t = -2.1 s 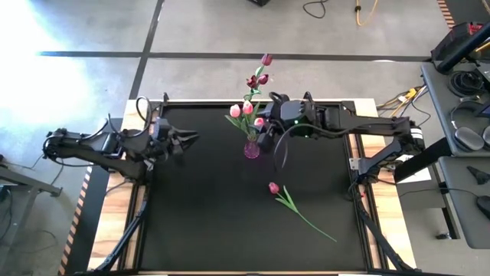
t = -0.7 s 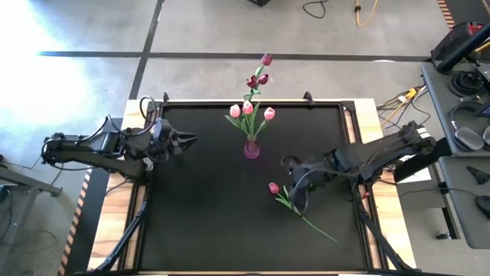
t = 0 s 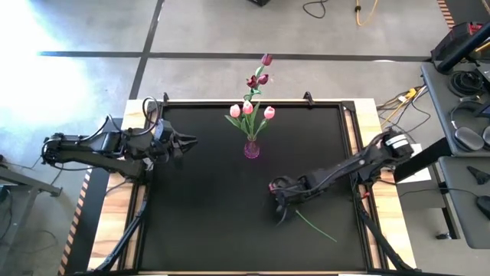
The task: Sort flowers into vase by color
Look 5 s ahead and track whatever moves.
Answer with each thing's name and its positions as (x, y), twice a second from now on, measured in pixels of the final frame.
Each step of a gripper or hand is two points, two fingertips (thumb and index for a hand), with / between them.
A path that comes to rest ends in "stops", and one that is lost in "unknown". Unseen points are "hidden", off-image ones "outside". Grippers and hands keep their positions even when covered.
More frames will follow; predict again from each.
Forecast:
dark pink tulip: (294, 209) (288, 213) (285, 219) (284, 218) (279, 211) (251, 176) (226, 139) (217, 128) (211, 115) (207, 86) (215, 62)
robot's left gripper: (196, 139)/(198, 142) (194, 140)/(196, 143) (185, 129)/(186, 132) (185, 134)/(186, 137) (185, 132)/(186, 135) (185, 133)/(186, 136) (203, 131)/(202, 137) (218, 132)/(217, 140) (218, 124)/(218, 125) (208, 87)/(208, 87) (225, 66)/(225, 66)
robot's right gripper: (286, 207)/(292, 199) (283, 211)/(285, 208) (262, 196)/(263, 195) (272, 218)/(277, 208) (275, 217)/(277, 212) (246, 185)/(247, 185) (220, 127)/(220, 127) (213, 122)/(213, 122) (213, 121)/(214, 118) (226, 110)/(232, 96) (238, 92)/(238, 91)

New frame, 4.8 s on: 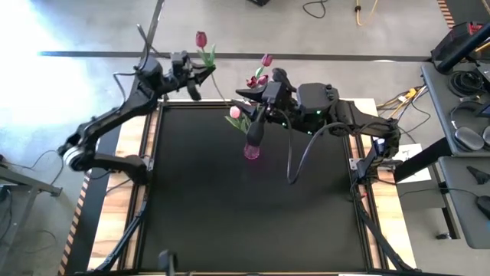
dark pink tulip: (209, 63) (224, 61) (238, 60) (240, 63) (242, 61) (254, 57) (262, 59) stops
hand on the left: outside outside (212, 258)/(230, 235) (212, 260)/(228, 230) (212, 263)/(226, 234) (210, 264)/(227, 241) (206, 267)/(220, 241) (186, 269)/(200, 245) (171, 271)/(185, 252) stops
hand on the right: outside outside outside outside outside outside outside outside (340, 255)/(326, 237) (323, 236)/(309, 217) (310, 233)/(296, 214)
robot's left gripper: (215, 68)/(215, 68) (236, 58)/(236, 58) (242, 61)/(242, 61) (243, 65)/(243, 66) (242, 70)/(243, 74) (243, 75)/(243, 75) (241, 75)/(241, 76) (222, 72)/(222, 72) (211, 69)/(211, 69) stops
robot's right gripper: (234, 99)/(238, 92) (241, 85)/(241, 85) (243, 82)/(243, 82) (243, 82)/(243, 81) (243, 82)/(243, 82) (243, 82)/(243, 82) (243, 83)/(243, 82) (269, 69)/(269, 69) (286, 45)/(286, 45) (275, 44)/(277, 43) (265, 44)/(267, 44)

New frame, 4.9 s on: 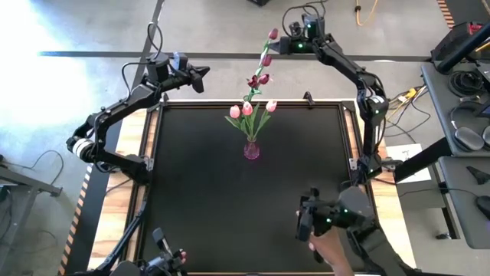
dark pink tulip: (262, 59) (258, 61) (253, 67) (251, 70) (248, 73) (247, 81) (247, 85) (249, 83) (251, 84) (252, 86) (252, 89)
dark pink tulip: (256, 81) (256, 82) (255, 85) (255, 89) (254, 93) (254, 97) (253, 101) stops
hand on the right: (312, 232)/(298, 213) (306, 237)/(290, 220) (299, 244)/(283, 227) (296, 252)/(278, 236) (294, 257)/(276, 242) (293, 266)/(276, 250) (299, 268)/(279, 255) (302, 273)/(286, 259) (303, 266)/(288, 251) (304, 259)/(290, 243) (306, 262)/(290, 245)
robot's right gripper: (267, 46)/(270, 46) (265, 42)/(265, 42) (254, 55)/(254, 55) (252, 55)/(252, 55) (249, 61)/(249, 61) (248, 68)/(248, 66) (249, 73)/(249, 68) (253, 71)/(254, 66) (258, 60)/(258, 60) (262, 54)/(262, 54) (259, 61)/(259, 61)

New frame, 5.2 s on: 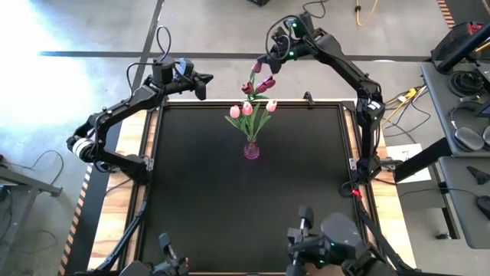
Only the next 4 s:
robot's left gripper: (213, 77)/(213, 77) (215, 78)/(215, 78) (216, 79)/(216, 79) (228, 99)/(228, 99) (212, 134)/(212, 134) (202, 142)/(202, 142) (196, 146)/(196, 146) (196, 149)/(196, 149) (199, 155)/(199, 155)
robot's right gripper: (258, 60)/(258, 60) (269, 53)/(269, 53) (278, 69)/(278, 69) (295, 93)/(295, 93) (298, 123)/(298, 123) (300, 143)/(300, 143) (310, 148)/(310, 148) stops

